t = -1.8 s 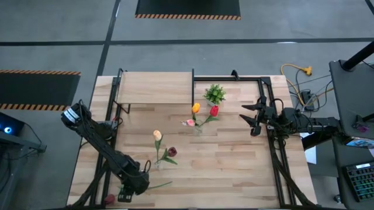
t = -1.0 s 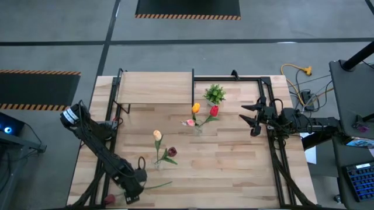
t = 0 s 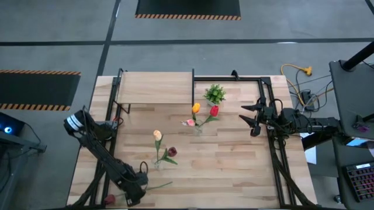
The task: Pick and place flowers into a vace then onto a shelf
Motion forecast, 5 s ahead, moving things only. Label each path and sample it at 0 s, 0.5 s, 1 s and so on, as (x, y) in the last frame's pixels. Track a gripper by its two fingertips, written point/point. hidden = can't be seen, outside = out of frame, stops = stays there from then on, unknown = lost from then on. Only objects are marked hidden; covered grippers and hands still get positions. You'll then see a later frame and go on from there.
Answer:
dark purple tulip: (132, 192) (129, 192) (135, 191) (144, 180) (170, 141) (183, 122) (189, 121) (192, 116) (193, 114) (193, 113) (196, 109)
robot's left gripper: (131, 190)/(133, 196) (128, 191)/(128, 191) (136, 192)/(136, 192) (152, 188)/(152, 188) (166, 133)/(166, 133) (178, 116)/(178, 116) (185, 115)/(185, 115) (188, 113)/(188, 113) (189, 109)/(189, 109) (189, 109)/(189, 109) (187, 103)/(186, 107)
robot's right gripper: (239, 115)/(241, 107) (239, 115)/(241, 107) (240, 114)/(241, 107) (242, 113)/(243, 106) (242, 114)/(242, 109) (254, 125)/(248, 119) (235, 124)/(230, 115) (215, 122)/(209, 113) (197, 125)/(193, 116) (194, 123)/(192, 119) (194, 120)/(194, 120)

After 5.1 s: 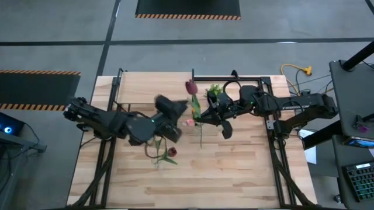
dark purple tulip: (197, 108) (202, 108) (207, 109) (206, 110) (204, 111) (200, 114) (196, 117) (200, 118) (204, 122) stops
red tulip: hidden hidden (210, 117) (210, 115) (209, 113) (207, 110) stops
yellow tulip: (195, 114) (195, 114) (195, 114) (195, 114) (195, 114) (195, 115) (195, 116) (196, 119) (199, 122) stops
robot's left gripper: (182, 98)/(182, 103) (161, 120)/(159, 129) (146, 123)/(144, 131) (139, 121)/(138, 128) (140, 123)/(139, 130) (144, 126)/(143, 133) (144, 127)/(143, 134) (144, 127)/(143, 134) (143, 127)/(142, 133) (143, 128)/(141, 134) (146, 131)/(145, 137)
robot's right gripper: (196, 119)/(196, 119) (203, 115)/(203, 115) (204, 118)/(204, 118) (205, 115)/(205, 115) (201, 115)/(201, 114) (197, 117)/(197, 117) (195, 120)/(195, 120) (196, 123)/(198, 118) (207, 129)/(209, 119) (211, 129)/(213, 120) (211, 129)/(214, 120)

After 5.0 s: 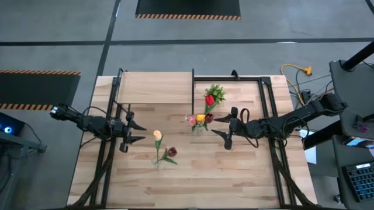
clear glass vase with two tulips: (158, 164) (158, 164) (158, 164) (158, 164) (158, 164) (159, 164) (160, 164) (160, 164) (161, 164) (162, 161) (159, 147)
cream tulip: (158, 145) (158, 145) (158, 145) (158, 145) (158, 145) (158, 145) (158, 145) (160, 145) (162, 146) (162, 143) (155, 128)
dark purple tulip: (168, 157) (168, 157) (168, 157) (168, 157) (168, 157) (169, 156) (170, 156) (170, 155) (170, 155) (170, 152) (166, 138)
robot's left gripper: (146, 131)/(145, 137) (150, 139)/(147, 149) (152, 148)/(148, 157) (153, 149)/(149, 158) (153, 150)/(149, 159) (154, 150)/(149, 159) (161, 154)/(155, 165) (170, 160)/(164, 170) (166, 158)/(161, 169) (165, 160)/(162, 166) (167, 143)/(166, 151)
robot's right gripper: (211, 129)/(214, 120) (211, 129)/(214, 120) (213, 129)/(215, 120) (229, 127)/(230, 118) (231, 129)/(232, 120) stops

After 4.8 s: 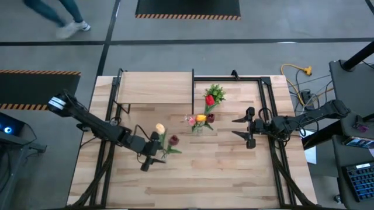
clear glass vase with two tulips: (164, 156) (153, 133) (142, 110) (131, 86) (135, 85) stops
cream tulip: (162, 138) (146, 114) (130, 91) (113, 67) (117, 66) (116, 65) stops
dark purple tulip: (171, 147) (159, 125) (147, 102) (135, 80) (138, 78) (138, 75) stops
robot's left gripper: (168, 155)/(165, 162) (155, 111)/(158, 118) (137, 82)/(143, 86) (130, 75)/(137, 77) (132, 78)/(138, 80) (131, 77)/(137, 79) (130, 78)/(138, 81) (129, 79)/(140, 85) (125, 84)/(135, 90) (134, 96)/(139, 104) (146, 115)/(146, 119)

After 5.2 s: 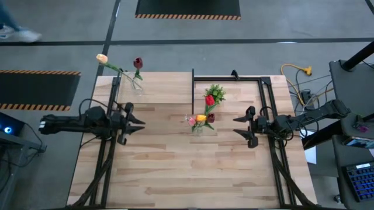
dark purple tulip: (205, 122) (205, 122) (205, 122) (205, 122) (205, 122) (205, 122) (207, 123) (199, 116) (182, 93) (183, 76) (184, 75)
clear glass vase with mixed flowers: (198, 130) (198, 130) (198, 130) (198, 130) (198, 130) (198, 130) (197, 130) (190, 118) (181, 95) (178, 85) (178, 86)
red tulip: (207, 110) (207, 110) (207, 110) (207, 110) (207, 110) (208, 110) (209, 109) (203, 102) (193, 82) (192, 66) (191, 65)
yellow tulip: (199, 122) (199, 122) (199, 122) (199, 122) (199, 122) (199, 122) (200, 123) (190, 114) (171, 89) (169, 73) (170, 73)
pink flower: (193, 123) (193, 123) (193, 123) (193, 123) (193, 123) (193, 122) (193, 124) (186, 112) (173, 81) (170, 66) (169, 66)
robot's right gripper: (233, 129)/(233, 120) (231, 136)/(229, 127) (222, 139)/(222, 129) (206, 133)/(211, 121) (197, 129)/(203, 119) (193, 129)/(198, 119) (194, 127)/(198, 120) (185, 122)/(187, 115) (175, 90)/(178, 84) (174, 79)/(177, 74) (174, 80)/(178, 73)

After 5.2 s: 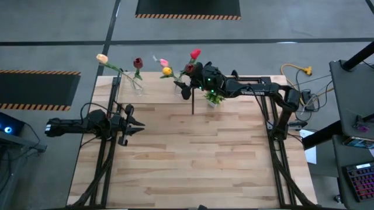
robot's right gripper: (174, 81)/(180, 73) (185, 96)/(189, 85) (217, 121)/(219, 112) (237, 130)/(236, 122) (239, 126)/(238, 123) stops

